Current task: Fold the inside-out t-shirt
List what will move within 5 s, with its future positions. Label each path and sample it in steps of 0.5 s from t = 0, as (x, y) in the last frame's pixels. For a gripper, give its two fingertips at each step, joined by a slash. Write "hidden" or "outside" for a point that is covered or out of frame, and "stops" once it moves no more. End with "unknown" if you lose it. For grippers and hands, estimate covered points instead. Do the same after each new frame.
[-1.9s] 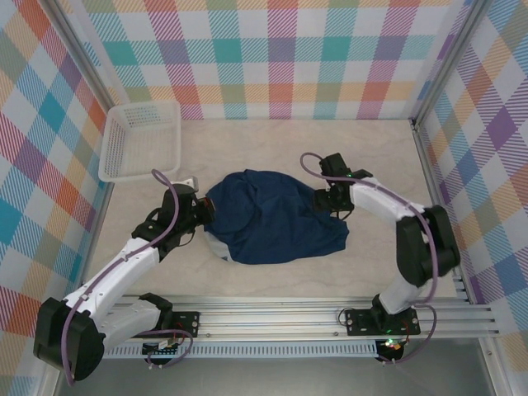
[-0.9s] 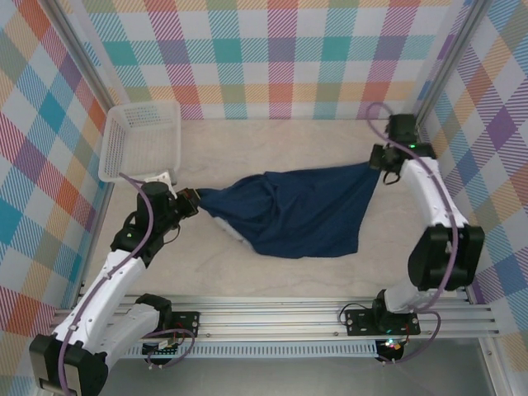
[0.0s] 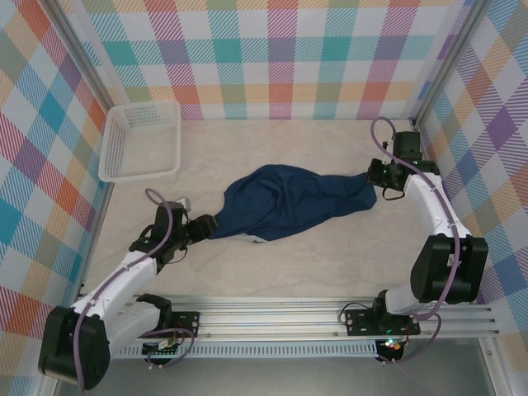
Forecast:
navy t-shirt: (285, 200) (283, 201) (283, 201) (295, 199) (301, 201) (308, 203) (309, 195) (314, 194) (305, 211) (299, 218) (300, 218)
robot's left gripper: (197, 229)/(212, 223) (229, 200)/(240, 199) (232, 195)/(233, 195) (201, 174)/(201, 174) (224, 201)/(240, 199) (253, 193)/(262, 193) (243, 175)/(244, 175) (216, 182)/(216, 182) (227, 196)/(227, 196) (227, 196)/(227, 196) (217, 193)/(217, 193)
robot's right gripper: (372, 176)/(372, 176) (369, 173)/(369, 173) (370, 173)/(370, 173) (389, 150)/(389, 150) (387, 147)/(387, 147) (383, 151)/(383, 151) (394, 148)/(394, 148) (417, 133)/(418, 133) (304, 188)/(322, 180) (258, 232)/(270, 213) (276, 202)/(277, 202)

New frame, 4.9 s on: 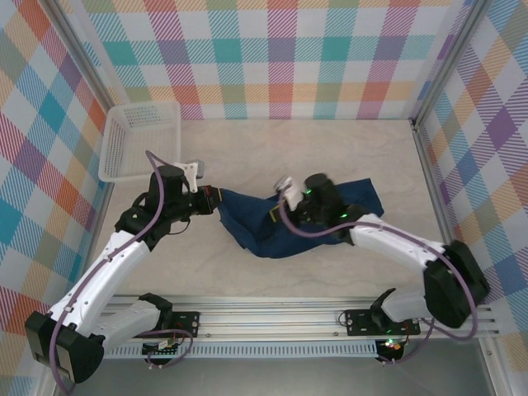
robot's left gripper: (218, 193)/(218, 193) (216, 201)/(228, 202) (262, 225)/(269, 229) (275, 220)/(276, 221) (270, 195)/(270, 195) (268, 197)/(268, 197) (254, 192)/(254, 192) (244, 195)/(246, 195) (251, 208)/(260, 209) (261, 209)/(269, 209) (266, 200)/(267, 200)
robot's right gripper: (271, 211)/(271, 210) (276, 206)/(276, 206) (275, 207)/(275, 207) (276, 205)/(276, 205) (285, 194)/(290, 192) (282, 218)/(292, 209) (283, 213)/(284, 213) (280, 213)/(280, 213) (279, 211)/(279, 211) (279, 211)/(279, 211) (286, 213)/(286, 213)

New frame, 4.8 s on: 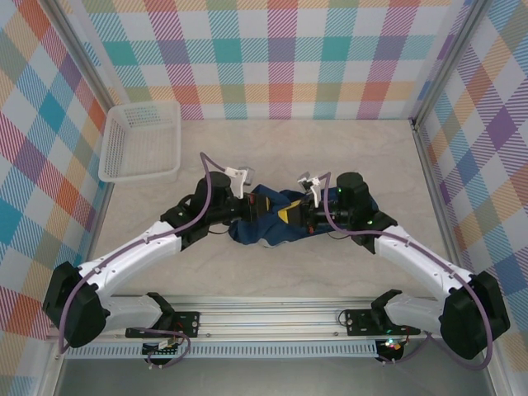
robot's left gripper: (268, 202)/(269, 202) (261, 197)/(261, 197) (259, 196)/(259, 196) (258, 195)/(258, 195) (255, 194)/(256, 194) (229, 200)/(240, 202) (248, 204)/(258, 210) (255, 206)/(255, 206) (255, 210)/(255, 211) (239, 203)/(241, 204) (234, 209)/(246, 215)
robot's right gripper: (280, 213)/(280, 213) (291, 200)/(292, 200) (293, 211)/(299, 205) (264, 224)/(266, 219) (264, 218)/(264, 218) (256, 203)/(256, 203) (253, 196)/(253, 196) (261, 195)/(266, 191) (269, 213)/(278, 204) (280, 202)/(280, 202) (278, 204)/(278, 203)

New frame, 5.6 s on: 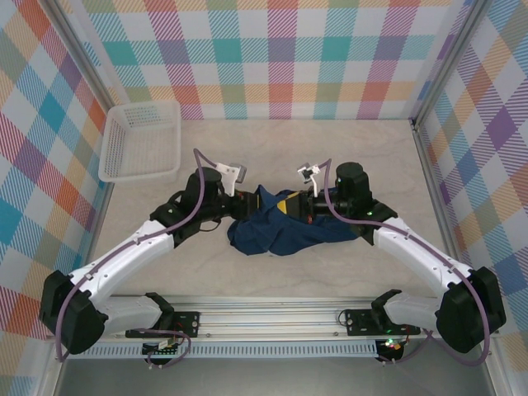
robot's left gripper: (254, 198)/(258, 199) (258, 194)/(258, 194) (259, 195)/(259, 195) (260, 197)/(261, 197) (247, 195)/(247, 195) (238, 190)/(238, 190) (219, 188)/(220, 188) (253, 203)/(262, 208) (276, 213)/(287, 221) (261, 195)/(261, 195) (244, 201)/(256, 202)
robot's right gripper: (279, 204)/(279, 204) (293, 196)/(301, 194) (274, 214)/(282, 208) (265, 203)/(272, 198) (284, 197)/(284, 197) (284, 207)/(284, 207) (296, 203)/(296, 203) (292, 197)/(293, 197) (288, 192)/(288, 192) (288, 198)/(288, 198) (272, 200)/(272, 200)

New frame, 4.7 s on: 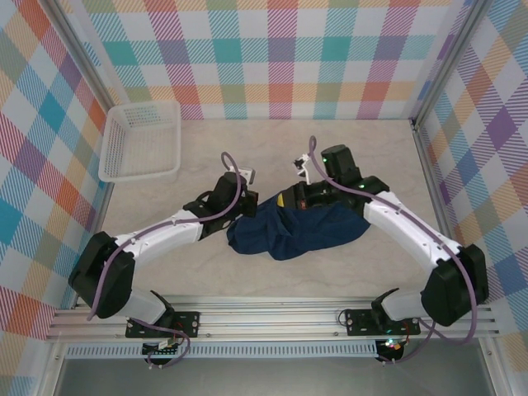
navy t-shirt: (301, 224) (301, 224) (301, 224) (299, 222) (299, 222) (299, 223) (299, 224) (298, 226) (298, 226) (297, 206) (277, 181)
robot's left gripper: (253, 195)/(253, 195) (252, 212)/(266, 214) (268, 217)/(273, 218) (241, 201)/(241, 201) (242, 199)/(242, 199) (241, 204)/(241, 204) (244, 215)/(244, 215) (234, 232)/(250, 234) (235, 219)/(251, 215) (250, 203)/(251, 203) (240, 182)/(245, 182)
robot's right gripper: (278, 202)/(278, 202) (272, 197)/(272, 197) (272, 196)/(273, 196) (279, 200)/(280, 200) (274, 201)/(274, 201) (272, 204)/(272, 204) (282, 223)/(282, 223) (290, 208)/(300, 207) (281, 197)/(299, 195) (289, 181)/(289, 181) (315, 152)/(316, 152)

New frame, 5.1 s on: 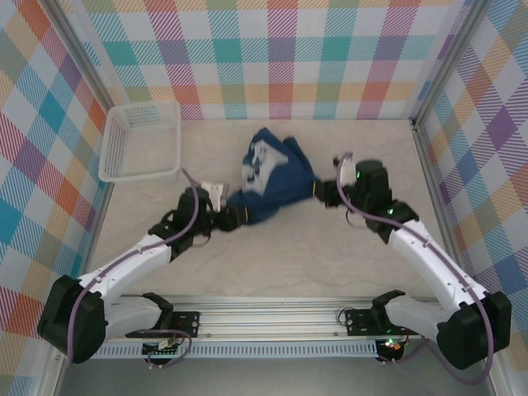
navy t-shirt: (272, 177) (275, 196) (275, 196) (277, 196) (276, 196) (270, 210) (270, 214) (271, 214) stops
robot's left gripper: (236, 211)/(246, 212) (233, 220)/(249, 220) (255, 224)/(258, 224) (261, 188)/(261, 188) (255, 190)/(255, 190) (240, 187)/(242, 187) (249, 208)/(259, 211) (273, 218)/(281, 222) (278, 209)/(278, 209) (268, 194)/(268, 194) (267, 195)/(267, 195)
robot's right gripper: (315, 184)/(319, 184) (294, 216)/(307, 214) (300, 228)/(318, 225) (290, 227)/(310, 217) (286, 215)/(291, 212) (284, 211)/(284, 211) (287, 211)/(287, 211) (287, 210)/(287, 210) (299, 204)/(300, 204) (295, 203)/(304, 196) (275, 214)/(280, 210)

